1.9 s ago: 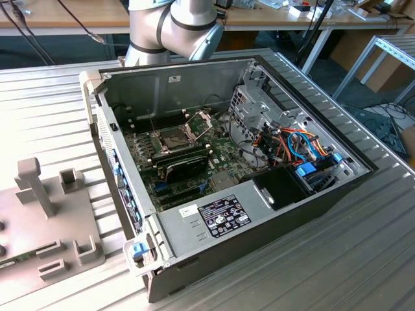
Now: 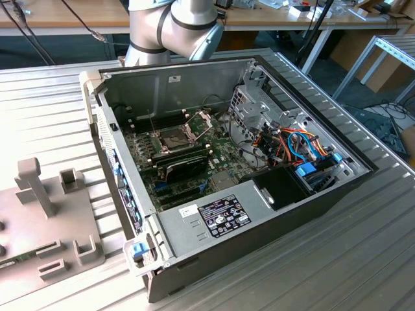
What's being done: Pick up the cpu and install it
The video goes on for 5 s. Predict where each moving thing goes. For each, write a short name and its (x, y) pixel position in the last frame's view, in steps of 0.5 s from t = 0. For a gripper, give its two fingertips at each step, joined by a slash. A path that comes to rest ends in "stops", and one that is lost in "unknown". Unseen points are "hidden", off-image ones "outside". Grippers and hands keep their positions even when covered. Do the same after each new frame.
silver square CPU chip: hidden hidden (2, 141) (10, 139) (15, 138) (17, 138) (23, 137) (33, 135) (43, 133) (53, 131) (62, 130)
gripper: outside (9, 139)/outside (23, 136)/outside (31, 135)/outside (37, 134)/outside (37, 134)/outside (42, 133)/outside (51, 131)/(8, 140) (62, 129)/(21, 137) (72, 127)/(32, 135) (80, 126)/(41, 134)

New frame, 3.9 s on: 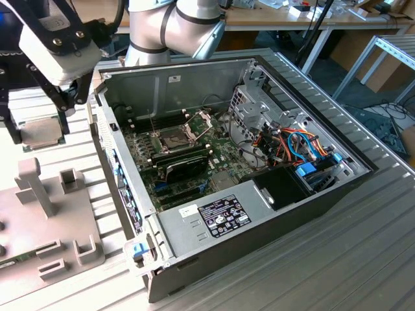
silver square CPU chip: (41, 133) (51, 132) (60, 130) (69, 128) (79, 127) (85, 126) (91, 125) (97, 124) (101, 123) (104, 122) (107, 121)
gripper: (60, 130)/(19, 138) (70, 128)/(30, 136) (79, 126)/(40, 134) (86, 125)/(48, 132) (94, 123)/(57, 131) (101, 122)/(65, 129) (106, 121)/(71, 128) (112, 120)/(77, 127) (117, 119)/(82, 126) (122, 118)/(88, 125) (123, 118)/(90, 125)

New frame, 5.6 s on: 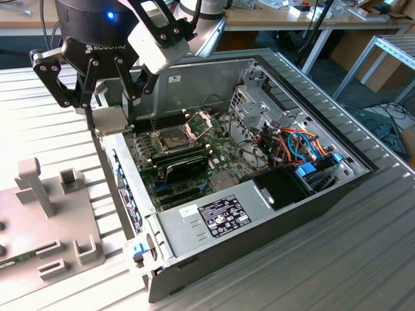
silver square CPU chip: (111, 121) (114, 120) (117, 120) (119, 119) (123, 119) (126, 118) (128, 118) (129, 117) (130, 117) (135, 116) (139, 115)
gripper: (125, 118)/(91, 124) (127, 117)/(94, 124) (131, 117)/(98, 123) (133, 116)/(101, 123) (135, 116)/(103, 122) (138, 115)/(107, 122) (141, 115)/(110, 121) (142, 115)/(111, 121) (143, 115)/(112, 121) (146, 114)/(115, 120) (149, 114)/(119, 120)

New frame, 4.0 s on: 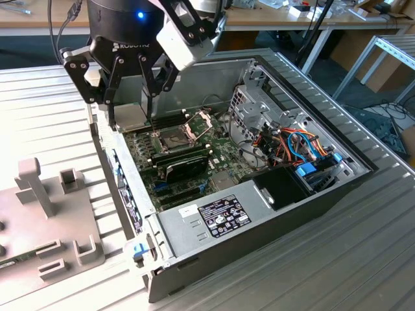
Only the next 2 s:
silver square CPU chip: (130, 117) (135, 116) (139, 115) (143, 115) (147, 114)
gripper: (143, 115)/(112, 121) (146, 114)/(115, 120) (149, 114)/(119, 120) (153, 113)/(123, 119) (158, 112)/(129, 118)

